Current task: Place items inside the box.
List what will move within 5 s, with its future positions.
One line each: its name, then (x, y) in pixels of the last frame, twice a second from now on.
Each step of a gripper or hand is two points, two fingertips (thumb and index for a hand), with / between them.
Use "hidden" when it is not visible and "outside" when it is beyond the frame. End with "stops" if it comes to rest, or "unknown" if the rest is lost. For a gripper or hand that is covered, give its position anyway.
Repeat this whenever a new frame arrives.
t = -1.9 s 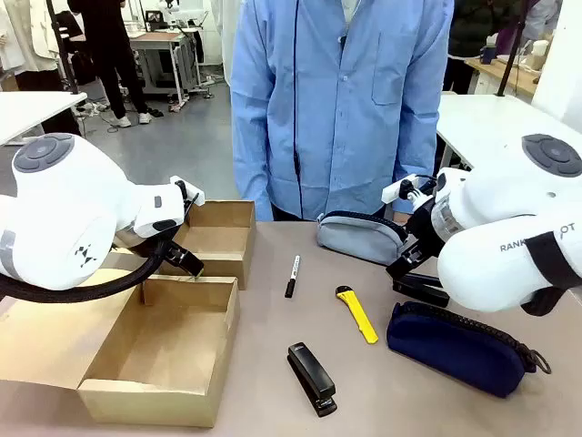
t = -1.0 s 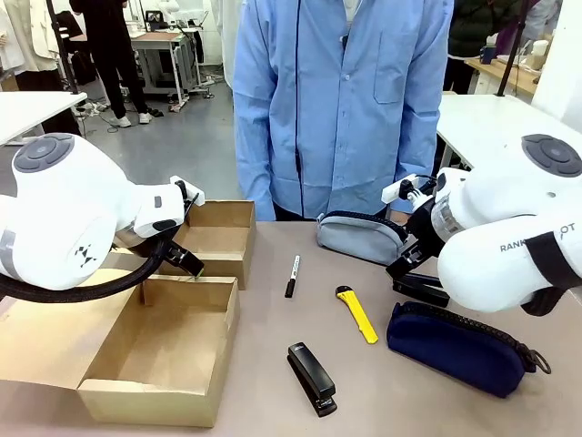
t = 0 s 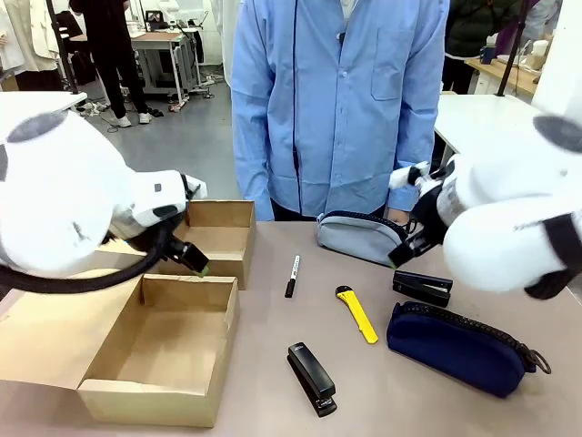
black stapler: (423, 288) (423, 288) (423, 288) (423, 288) (423, 288) (423, 288) (423, 288) (423, 287) (412, 267) (347, 192) (281, 215)
hand on the left: outside outside outside outside outside outside outside outside outside (299, 178)/(294, 199) (259, 208)/(246, 221)
hand on the right: (385, 229)/(392, 243) (383, 228)/(390, 242) (382, 228)/(389, 242) (382, 228)/(389, 242) (382, 228)/(389, 242) (382, 228)/(389, 242) (383, 181)/(381, 194) (400, 265)/(417, 291) (404, 254)/(406, 280) (356, 178)/(350, 204) (373, 198)/(372, 218)
robot's left gripper: (210, 272)/(177, 255) (143, 194)/(100, 199) (135, 191)/(96, 201) outside outside outside stops
robot's right gripper: (427, 247)/(393, 264) (530, 191)/(485, 179) (550, 195)/(502, 180) outside outside outside outside outside outside outside outside

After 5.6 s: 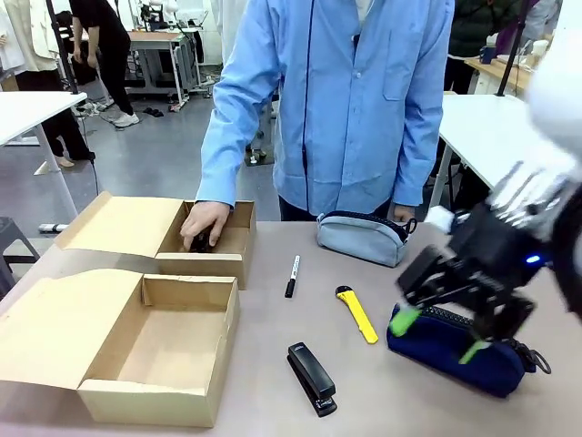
black stapler: (312, 379) (312, 379) (312, 379) (312, 379) (312, 379) (311, 379) (308, 382) (282, 388) (247, 386) (213, 376) (182, 360)
hand on the left: (212, 244)/(189, 248) (275, 170)/(270, 183) outside outside outside outside outside outside outside outside outside
hand on the right: (393, 223)/(399, 236) (390, 226)/(397, 239) outside outside (383, 231)/(390, 245) (381, 231)/(389, 244) (384, 229)/(390, 242) outside outside outside outside
robot's right gripper: (454, 361)/(395, 333) (450, 362)/(391, 337) (368, 369)/(312, 377) (339, 374)/(290, 388) (334, 384)/(285, 398) (310, 392)/(303, 394) (316, 390)/(297, 396) (302, 403)/(279, 405) (240, 398)/(214, 389) (224, 381)/(198, 372) (179, 335)/(156, 330)

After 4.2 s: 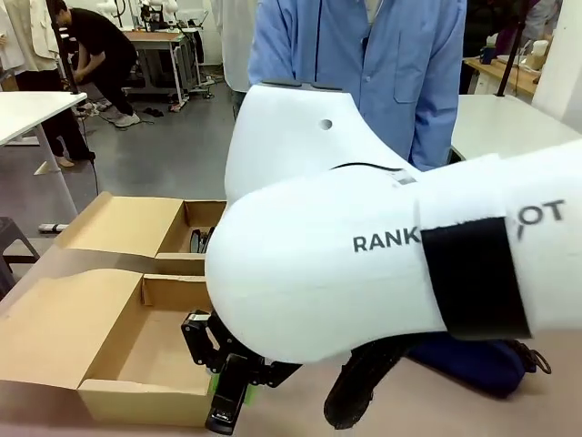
black stapler: (232, 385) (201, 369) (170, 354) (152, 347) (153, 355) stops
hand on the left: outside outside outside (243, 222)/(222, 231) (245, 233)/(224, 243) (244, 228)/(225, 238) (245, 214)/(227, 225) outside outside outside outside
robot's right gripper: (245, 399)/(219, 390) (199, 349)/(174, 342) (170, 338)/(148, 335) (164, 351)/(144, 348) (177, 352)/(133, 345) (180, 348)/(128, 339) (198, 348)/(138, 349) (261, 363)/(184, 367) (255, 329)/(181, 319) (425, 245)/(405, 184) outside

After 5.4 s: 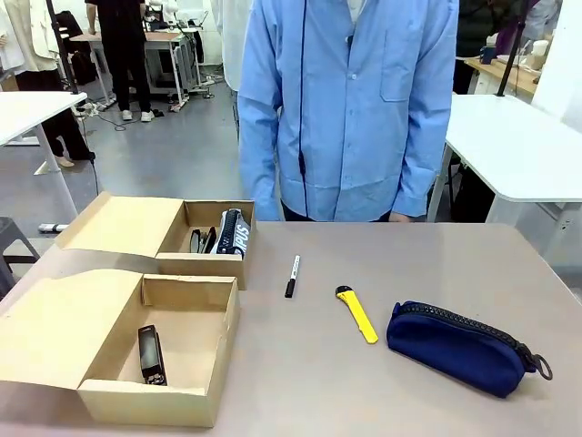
yellow utility knife: (357, 314) (357, 314) (357, 314) (357, 314) (357, 314) (351, 294) (239, 230) (185, 238) (182, 243) stops
hand on the left: outside outside (297, 218)/(290, 227) (327, 257)/(328, 271) (356, 295)/(366, 314) (354, 272)/(358, 294) (247, 212)/(245, 231) (212, 217)/(200, 231) (252, 179)/(241, 193) outside outside
hand on the right: (387, 230)/(394, 244) (395, 232)/(401, 246) (395, 233)/(401, 247) (399, 231)/(404, 244) (403, 228)/(408, 242) (401, 228)/(406, 241) (395, 233)/(401, 246) (390, 234)/(397, 247) (381, 232)/(389, 245) stops
robot's right gripper: outside outside outside outside outside outside outside (568, 241)/(541, 220) (478, 280)/(447, 272) (473, 301)/(442, 303) (463, 336)/(435, 348)

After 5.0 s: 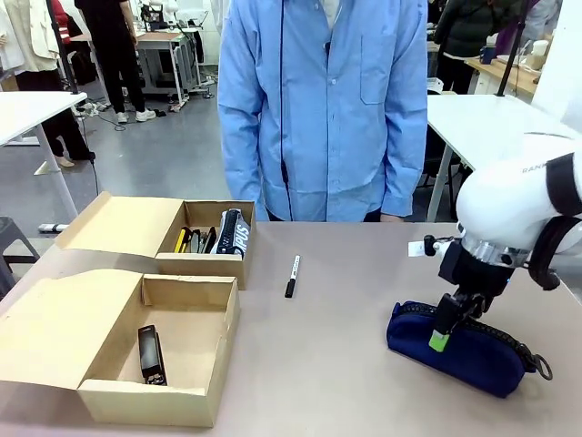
white marker with black cap: (293, 277) (293, 277) (293, 277) (293, 277) (275, 262) (232, 226) hidden hidden hidden hidden hidden
navy blue pencil case: (460, 349) (460, 349) (459, 353) (458, 356) (462, 343) (468, 307) (408, 296) (304, 302) (209, 310) (194, 318) (179, 326)
hand on the left: outside outside outside (307, 230)/(301, 242) (287, 250)/(280, 268) (242, 216)/(235, 232) outside outside outside outside outside
hand on the right: (379, 232)/(387, 246) (381, 235)/(388, 249) (387, 236)/(394, 249) (396, 235)/(402, 249) (398, 234)/(404, 248) (394, 234)/(401, 248) (388, 234)/(394, 247) (380, 233)/(386, 246) (372, 232)/(379, 246) outside outside
robot's right gripper: (463, 336)/(435, 348) (456, 347)/(439, 356) (455, 354)/(446, 359) (452, 358)/(450, 359) (459, 360)/(457, 360) (461, 305)/(457, 304) (466, 296)/(462, 294) (359, 290)/(355, 288) (223, 297)/(219, 295) (215, 306)/(211, 304) (184, 306)/(180, 305)

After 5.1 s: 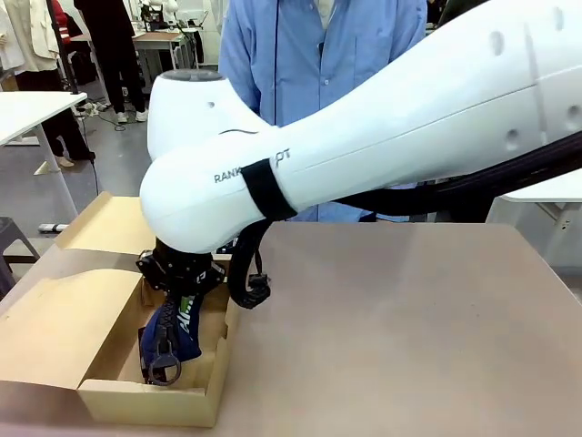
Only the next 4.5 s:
navy blue pencil case: (176, 328) (180, 341) (183, 347) stops
cardboard box with hinged lid: (166, 238) (166, 238) (166, 238) (166, 237) (166, 237) (194, 223) (206, 231) (206, 237) (206, 243) (206, 244)
hand on the left: outside outside outside outside (130, 215)/(118, 250) (147, 177)/(131, 198) outside outside outside outside
robot's right gripper: (183, 309)/(179, 309) (189, 328)/(186, 327) (189, 342)/(186, 341) (213, 340)/(166, 330) stops

